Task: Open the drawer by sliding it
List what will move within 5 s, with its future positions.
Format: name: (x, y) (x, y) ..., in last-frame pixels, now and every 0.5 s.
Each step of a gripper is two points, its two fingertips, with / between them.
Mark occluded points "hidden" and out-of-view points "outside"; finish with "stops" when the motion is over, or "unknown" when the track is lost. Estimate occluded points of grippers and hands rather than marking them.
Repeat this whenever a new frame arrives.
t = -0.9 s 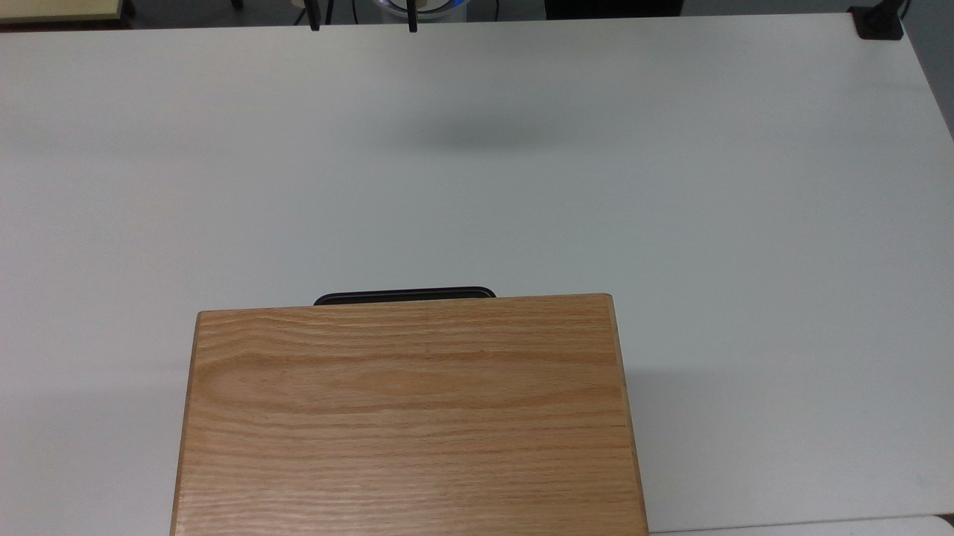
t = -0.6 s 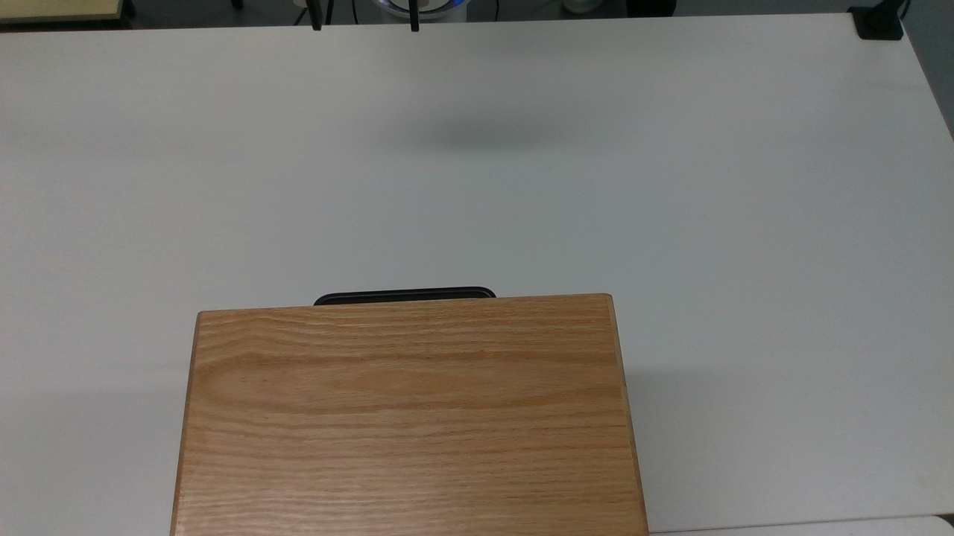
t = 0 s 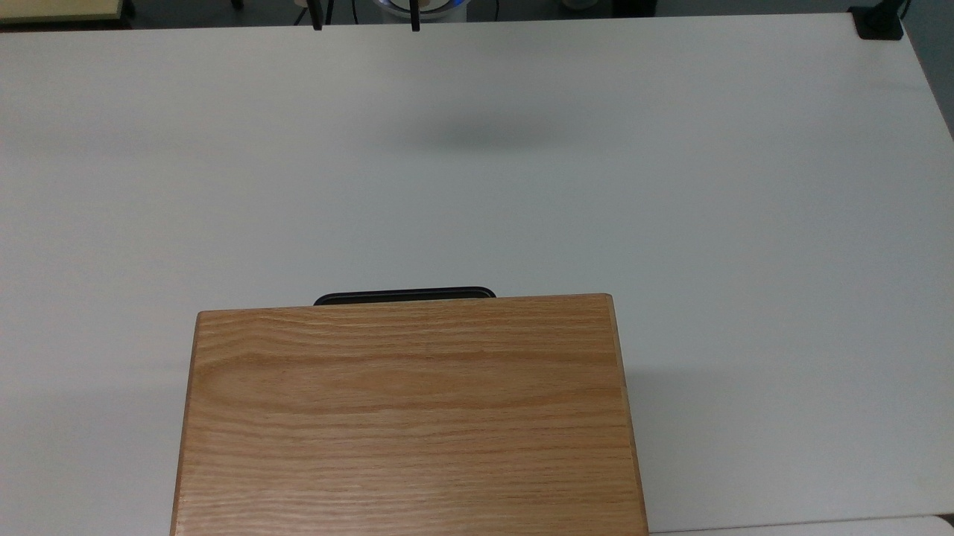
wooden drawer with black handle: (413, 423) (413, 423) (413, 423) (413, 423) (413, 423) (413, 423) (413, 423) (413, 423) (415, 417) (427, 363) (443, 260)
wooden cabinet: (410, 432) (410, 432) (410, 432) (410, 432) (410, 432) (410, 432) (410, 432) (410, 432) (412, 431) (422, 427) (435, 421)
gripper: (324, 23)/(413, 24) (324, 24)/(413, 24) (352, 24)/(439, 26) (364, 90)/(417, 110) (368, 199)/(375, 215) (358, 272)/(359, 287) (361, 304)/(363, 320) (363, 305)/(364, 315) (368, 305)/(368, 311) (386, 243)/(388, 250) (409, 139)/(415, 147)

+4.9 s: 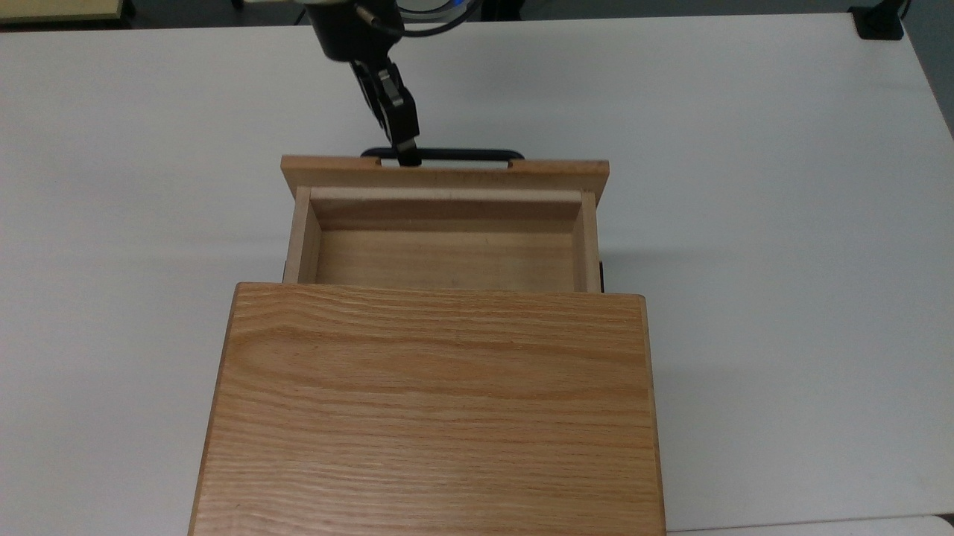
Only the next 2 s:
wooden drawer with black handle: (443, 274) (444, 216) (446, 203) stops
gripper: (409, 157)/(413, 164) (409, 98)/(416, 106) (406, 21)/(450, 51) outside outside

